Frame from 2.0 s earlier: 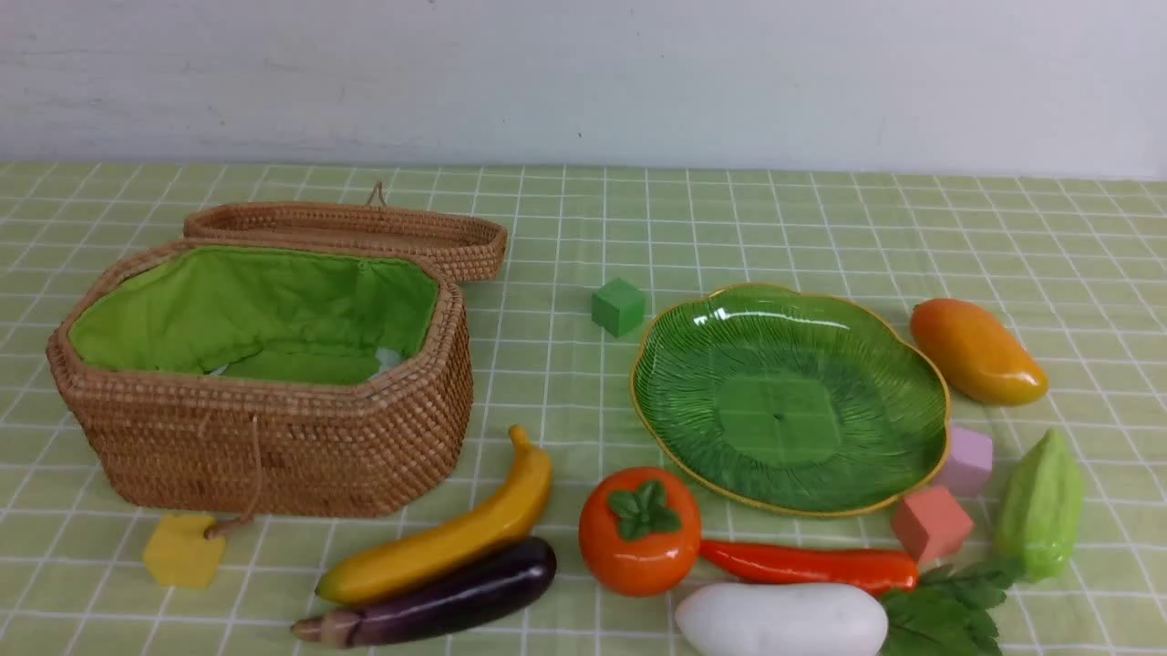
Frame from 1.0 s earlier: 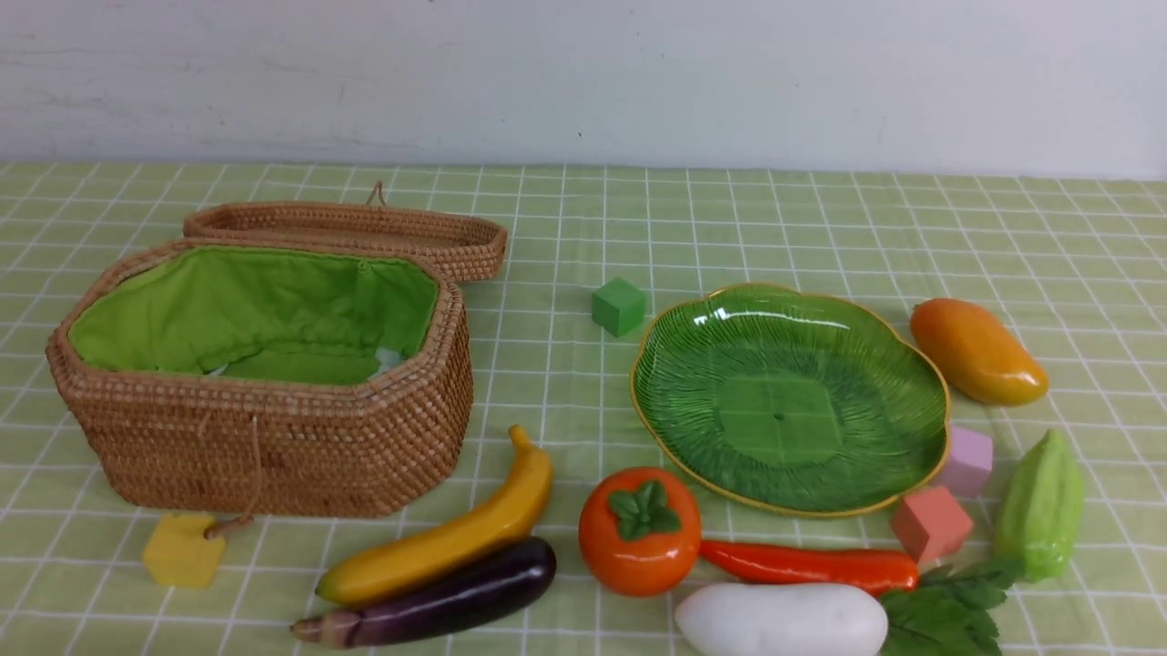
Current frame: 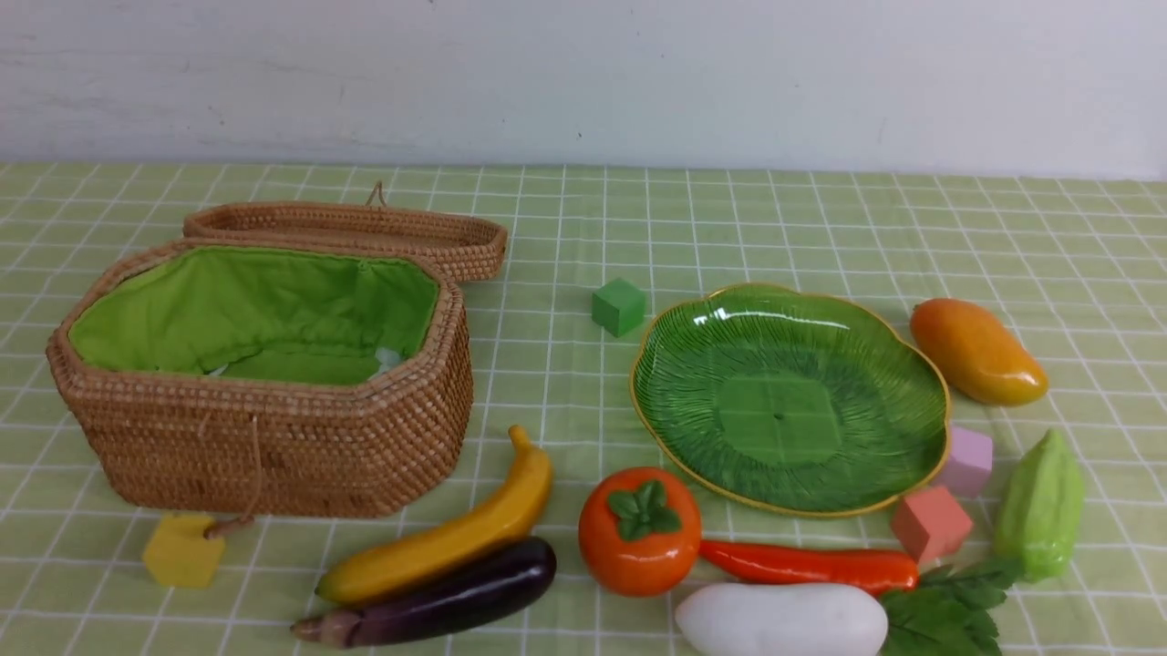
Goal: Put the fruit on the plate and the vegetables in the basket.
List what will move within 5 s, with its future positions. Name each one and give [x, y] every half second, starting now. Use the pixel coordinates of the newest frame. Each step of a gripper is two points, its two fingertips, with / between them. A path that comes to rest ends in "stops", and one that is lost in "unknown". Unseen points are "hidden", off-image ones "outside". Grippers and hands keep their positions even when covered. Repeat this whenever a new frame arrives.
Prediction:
purple eggplant: [434, 600] [434, 600] [434, 600] [434, 600] [434, 600] [434, 599] [436, 598] [439, 602] [439, 612] [447, 519] [340, 352]
robot's left gripper: outside [115, 431]/[115, 431] [317, 523]/[317, 523] [425, 586]/[427, 588] [424, 607]/outside [438, 568]/[468, 623] [445, 579]/[471, 629] [451, 582]/[479, 632] [450, 604]/[476, 650] [450, 527]/[486, 574] [338, 342]/[383, 390]

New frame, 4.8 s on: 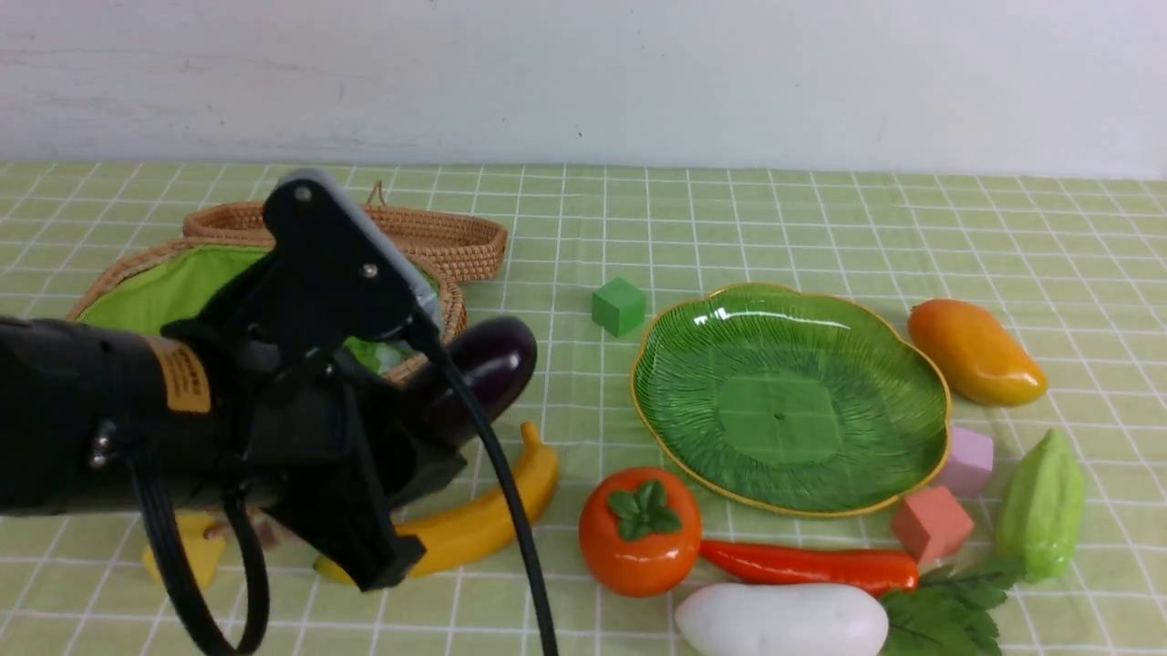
purple eggplant: [407, 428] [241, 239] [228, 279] [253, 342] [274, 374] hidden hidden hidden hidden hidden [274, 374]
yellow banana: [456, 527] [456, 527] [456, 527] [456, 527] [456, 527] [456, 527] [456, 527] [450, 533] [470, 487] [557, 425] [728, 373]
robot's left gripper: [407, 421]/[448, 475] [242, 230]/[276, 281] [234, 265]/[251, 315] [222, 236]/[256, 320] [392, 327]/[402, 341] [510, 513]/[533, 556] [489, 484]/[526, 554] [476, 518]/[497, 559] [496, 507]/[519, 554] [589, 330]/[615, 382] [782, 326]/[798, 371]

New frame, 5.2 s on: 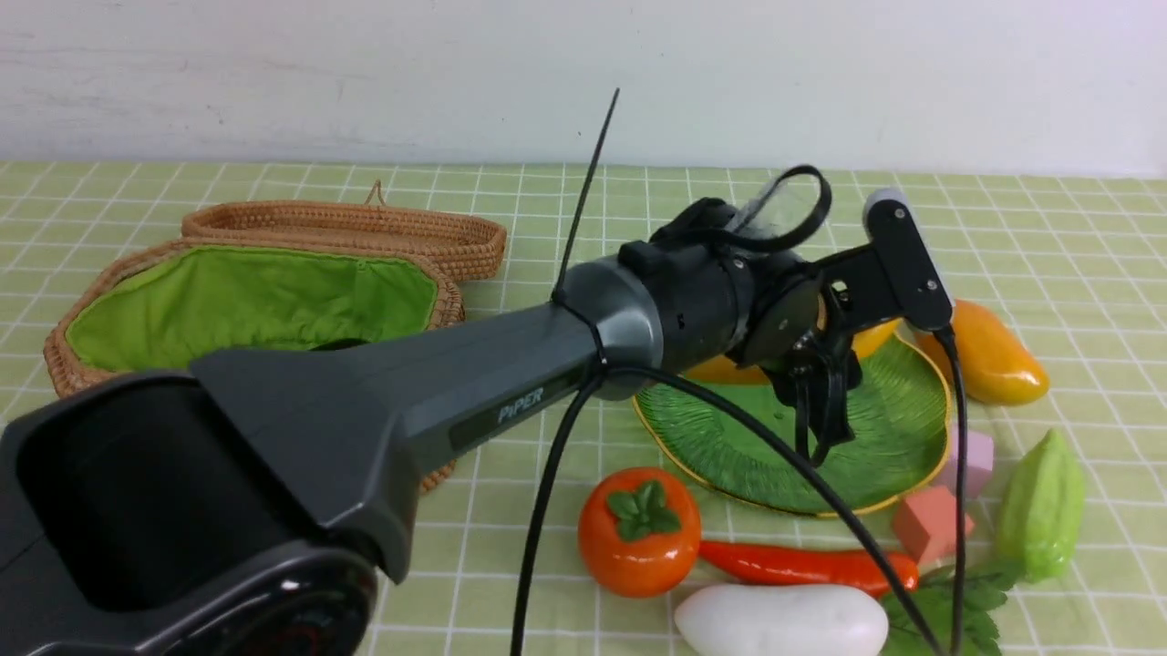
yellow banana: [797, 352] [788, 383] [802, 441] [802, 441] [802, 441] [802, 441] [802, 441] [802, 441] [802, 441] [801, 446] [803, 454]
orange persimmon: [640, 530] [640, 530] [640, 530] [640, 530] [640, 530] [633, 523] [629, 526] [624, 509] [731, 333] [779, 341] [799, 370]
robot's left gripper: [820, 334]/[836, 376] [819, 329]/[853, 408] [784, 262]/[793, 270] [643, 377]/[643, 377] [621, 522]/[630, 566] [633, 510]/[635, 606] [636, 508]/[640, 579] [625, 496]/[631, 569] [723, 320]/[741, 389] [773, 323]/[793, 382] [756, 307]/[793, 391]

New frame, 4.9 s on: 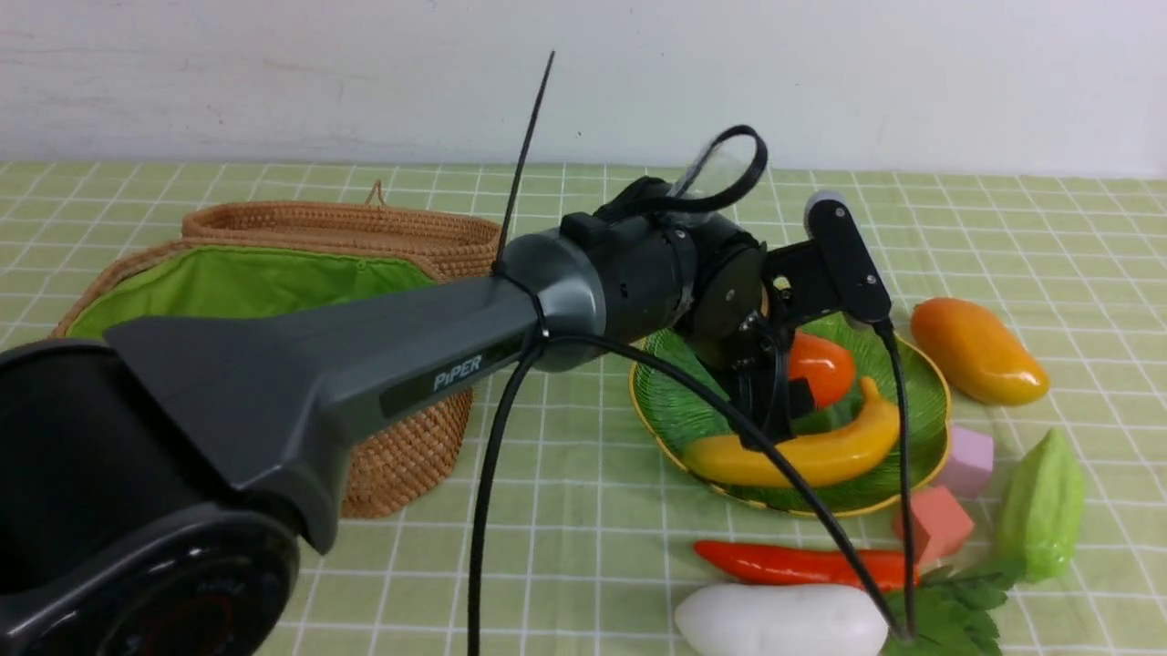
white radish: [782, 621] [782, 621] [782, 621] [782, 621] [783, 623] [783, 628] [784, 633] [779, 623] [704, 530] [383, 286] [272, 257]
robot's left gripper: [756, 322]/[789, 407] [714, 208]/[716, 210] [381, 382]/[381, 382] [155, 544]/[155, 544] [156, 538]/[156, 538] [155, 558]/[155, 558] [152, 576]/[152, 576] [152, 576]/[152, 576] [127, 549]/[127, 549] outside outside
robot's right gripper: outside outside outside [914, 477]/[916, 476] [823, 633]/[825, 565] outside/[779, 581] outside/[765, 623] outside/[766, 635] [681, 583]/[710, 513] [252, 213]/[311, 145] [201, 251]/[256, 187]

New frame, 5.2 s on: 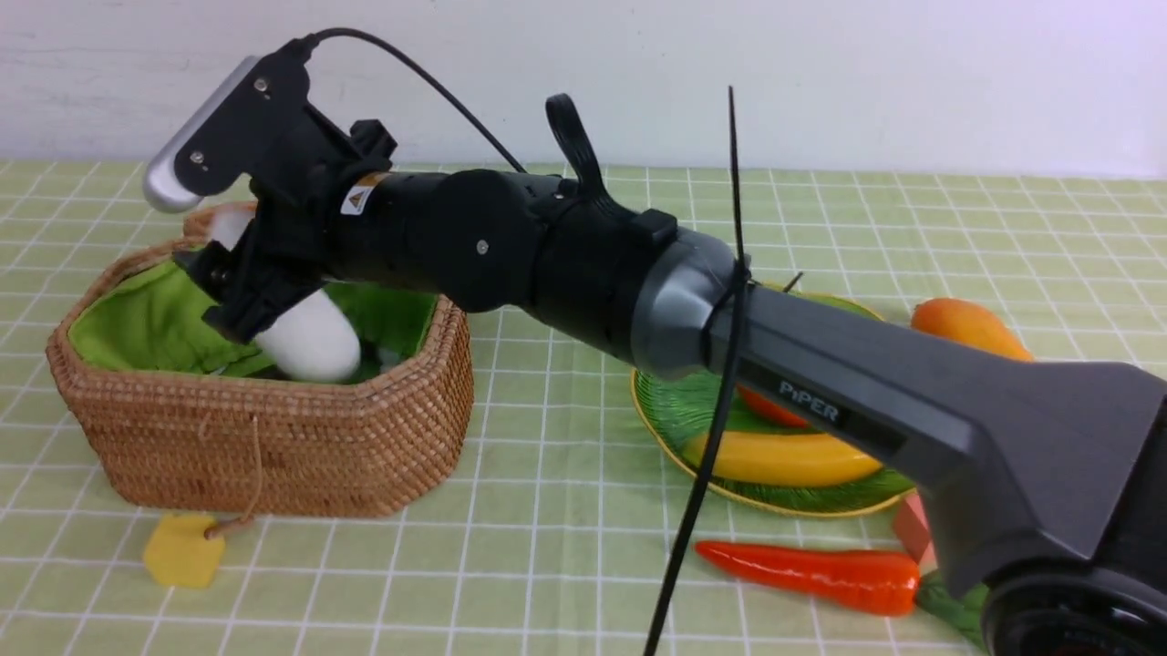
carrot with green leaves: [861, 581] [861, 581] [861, 581] [861, 581] [862, 584] [866, 590] [844, 565] [615, 315] [333, 195] [266, 295] [266, 355]
robot's left gripper: outside outside [93, 414]/[93, 414] [122, 471]/[122, 472] [122, 471]/[123, 473] [121, 473]/[124, 476] [121, 477]/[124, 480] outside outside outside [77, 408]/[78, 408]
robot's right gripper: [191, 263]/[262, 181] [360, 354]/[377, 253] [661, 333]/[713, 265] [894, 589]/[922, 522] [846, 625]/[864, 550] [833, 624]/[849, 560] [849, 650]/[866, 596] [573, 316]/[610, 274] [246, 184]/[289, 135] [233, 274]/[297, 190] [482, 257]/[488, 249]

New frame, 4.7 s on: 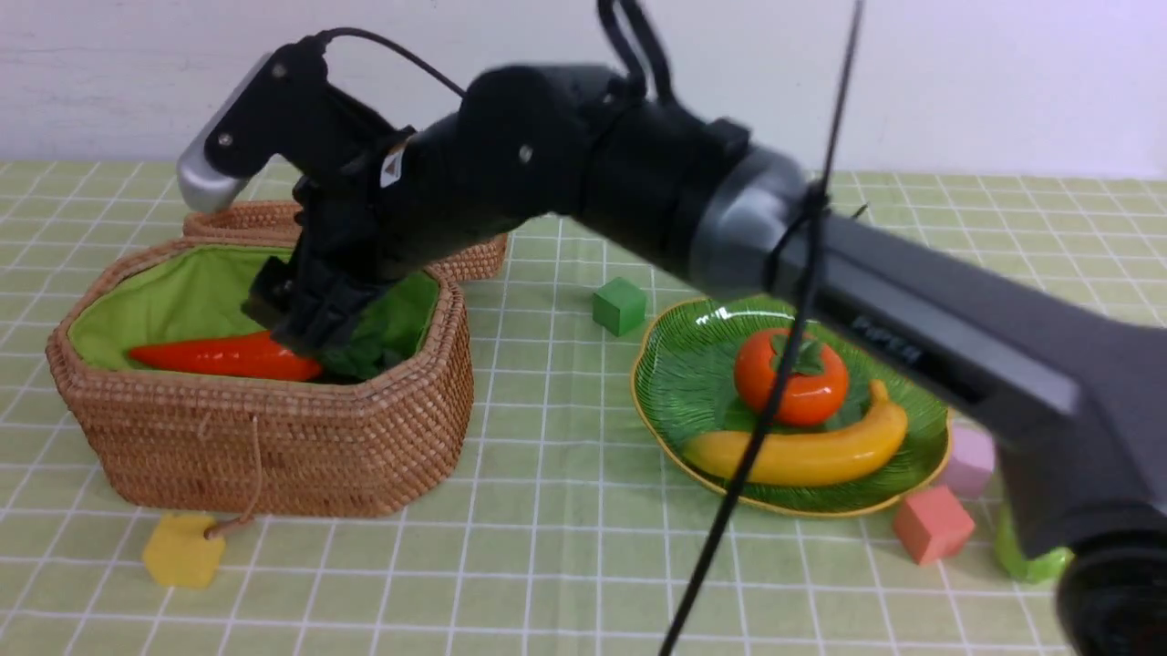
light green gourd: [1041, 508] [1041, 508] [1041, 508] [1043, 511] [1011, 475] [921, 377] [746, 275] [321, 195] [288, 258] [306, 294] [325, 329]
robot's left gripper: outside [169, 565]/[169, 565] outside outside outside outside [96, 457]/[96, 457] outside outside outside [123, 481]/[123, 482]
robot's right gripper: [264, 311]/[316, 233] [591, 222]/[591, 222] [1079, 418]/[1103, 420] [998, 479]/[1096, 508] [997, 528]/[1066, 547] [1066, 491]/[1147, 498] [678, 301]/[743, 277] [264, 233]/[329, 193] [251, 287]/[326, 225] [348, 267]/[393, 222] [733, 123]/[733, 123]

